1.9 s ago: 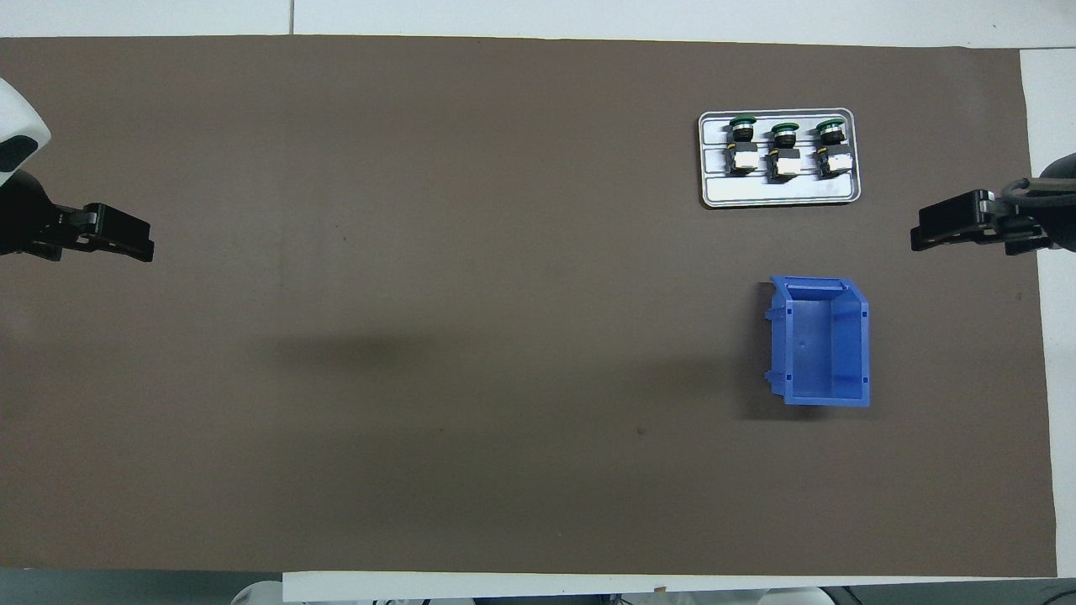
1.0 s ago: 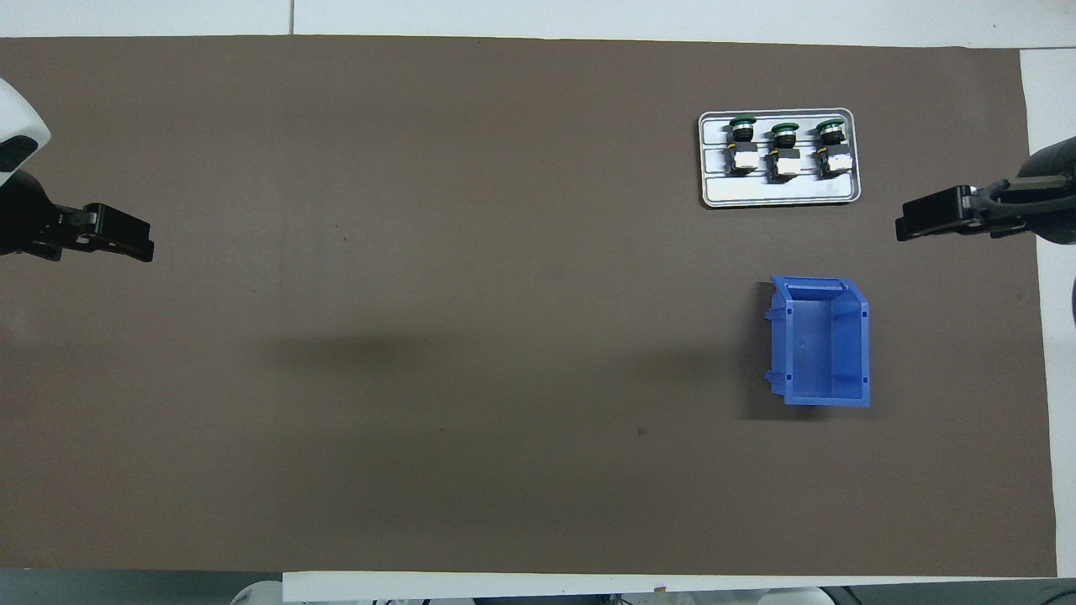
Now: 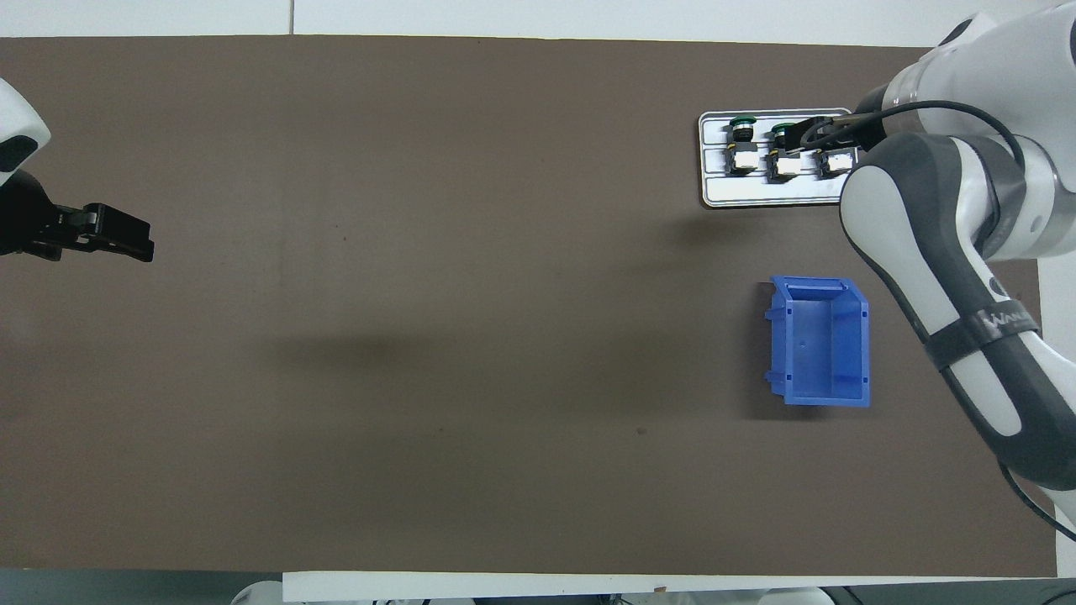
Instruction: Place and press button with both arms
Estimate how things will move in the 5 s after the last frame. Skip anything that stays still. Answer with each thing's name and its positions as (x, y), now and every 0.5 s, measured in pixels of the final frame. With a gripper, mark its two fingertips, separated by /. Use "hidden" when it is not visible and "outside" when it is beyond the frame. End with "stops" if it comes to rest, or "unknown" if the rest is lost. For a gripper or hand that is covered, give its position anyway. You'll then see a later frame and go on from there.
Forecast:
robot's right gripper: (853, 141)/(788, 145) (809, 137)/(750, 140) (785, 148)/(731, 156) (793, 137)/(744, 151) (793, 112)/(742, 125) (760, 117)/(710, 123) (760, 126)/(712, 134) (755, 130)/(713, 137) (757, 131)/(722, 136) (752, 132)/(723, 137) (746, 134)/(727, 137)

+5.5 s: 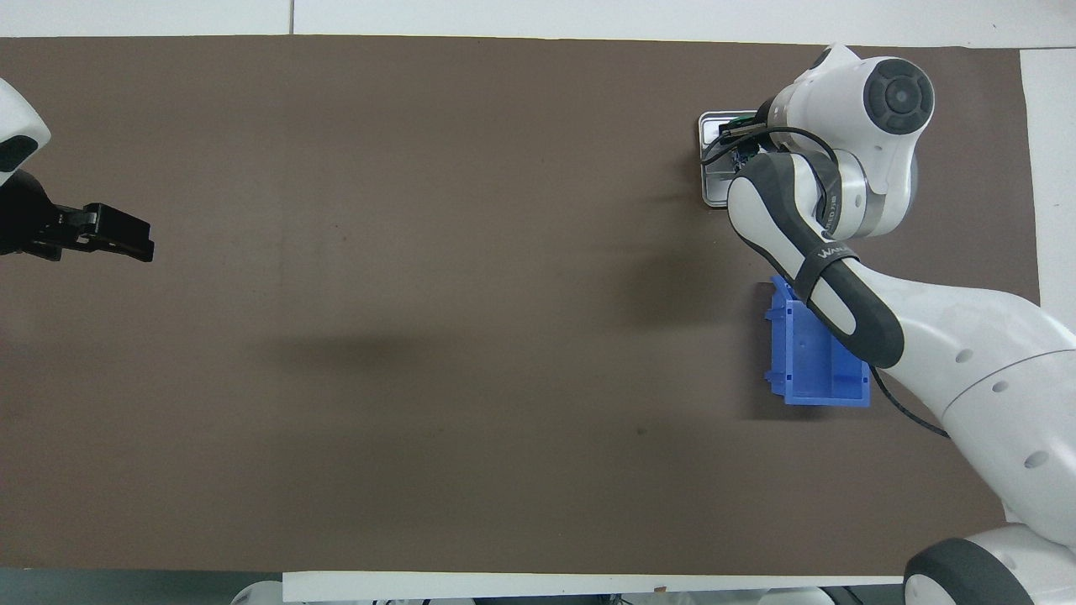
green push button: (743, 146) hidden hidden hidden hidden (535, 266) (510, 288) (513, 303) (522, 312) (524, 314) hidden
robot's right gripper: (748, 133)/(728, 136) (790, 130)/(768, 133) (804, 170)/(779, 166) (710, 200)/(689, 187) (631, 239)/(615, 220) (565, 276)/(555, 254) (530, 292)/(521, 270) (528, 307)/(522, 287) (537, 322)/(533, 302) (541, 330)/(535, 299) (559, 343)/(544, 288)

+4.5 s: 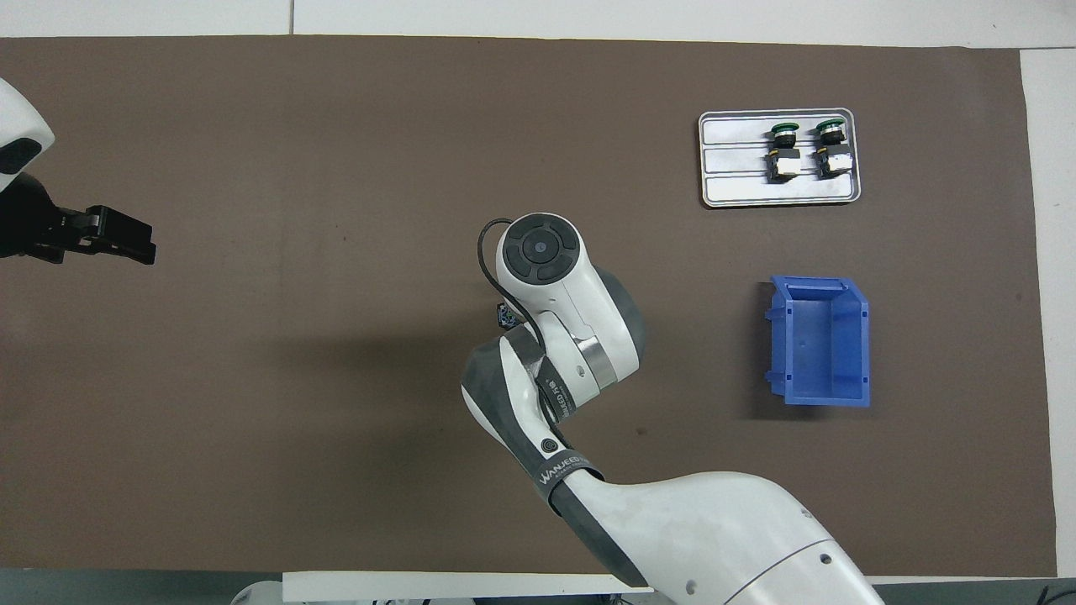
robot's left gripper: (143, 253)/(55, 253) (146, 238)/(62, 270) (195, 223)/(142, 293) (319, 209)/(316, 286) (451, 237)/(463, 302) (511, 264)/(520, 323) (533, 276)/(543, 334) (528, 281)/(539, 336) (539, 285)/(548, 335) (541, 298)/(546, 322) (538, 280)/(543, 305)
robot's right gripper: (542, 331)/(535, 298) (561, 342)/(545, 287) (593, 313)/(560, 262) (670, 271)/(618, 228) (787, 230)/(722, 199) (895, 221)/(818, 201) (992, 239)/(906, 221) (1040, 246)/(948, 243) stops

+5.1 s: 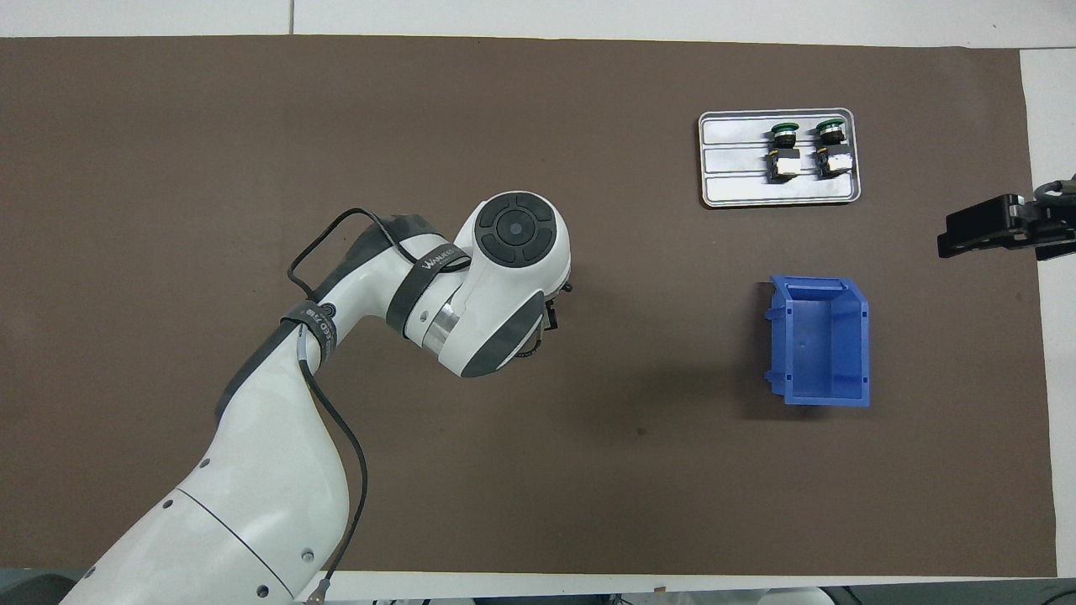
green push button: hidden (518, 242) (543, 237) (553, 236) (558, 237) (562, 238) (558, 245) (551, 254) (550, 263) stops
robot's left gripper: (537, 273)/(542, 298) (529, 231)/(536, 259) (550, 216)/(556, 245) (558, 216)/(562, 245) (558, 216)/(561, 246) (566, 218)/(569, 247) (567, 214)/(570, 242) (559, 233)/(560, 261) (555, 244)/(556, 271) stops

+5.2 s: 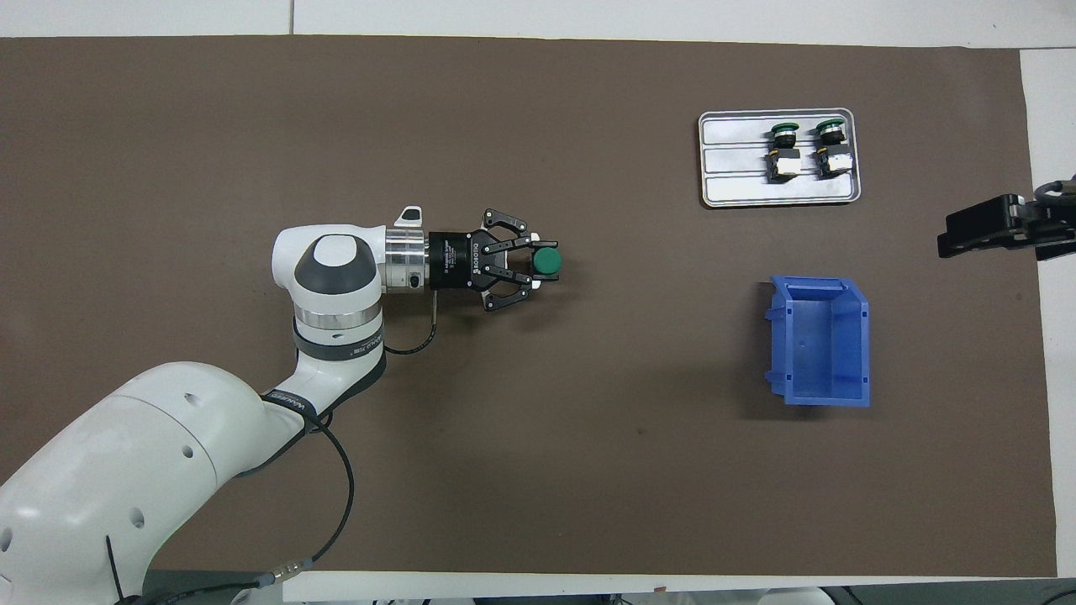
robot's left gripper: (551, 243)/(552, 272) (539, 227)/(541, 287) (524, 223)/(521, 285) (494, 209)/(476, 273) (499, 206)/(466, 267) (514, 211)/(462, 261) (492, 230)/(456, 250) (504, 243)/(501, 244) (521, 230)/(521, 231) (533, 244)/(532, 245) (539, 256)/(538, 256)

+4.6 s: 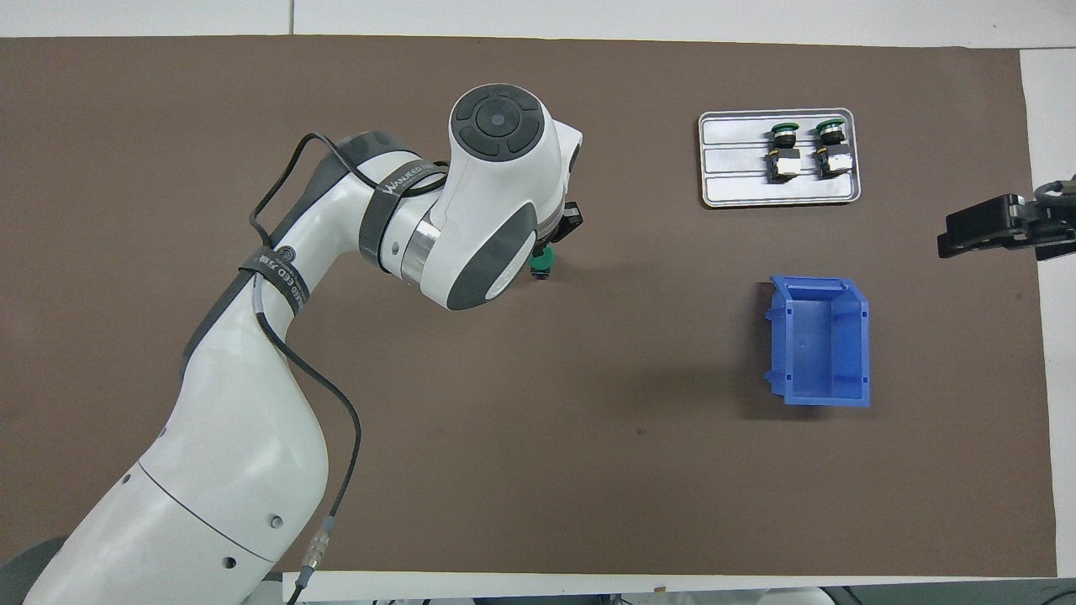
robot's left gripper: (533, 246)/(533, 246) (539, 255)/(538, 256) (537, 256)/(537, 257) (538, 255)/(535, 256) (482, 195)/(444, 215) (286, 168)/(216, 197) (108, 228)/(25, 247) (93, 258)/(4, 275) (118, 254)/(27, 265) (108, 254)/(17, 266) (108, 254)/(16, 266)
robot's right gripper: (1037, 249)/(946, 246) (1037, 249)/(946, 246) (1037, 249)/(946, 246) (1037, 249)/(946, 246) (1037, 258)/(945, 256) (1035, 276)/(945, 282) (949, 245)/(870, 258) (796, 221)/(725, 220) (690, 221)/(626, 225) (643, 231)/(582, 238) (664, 224)/(604, 233)

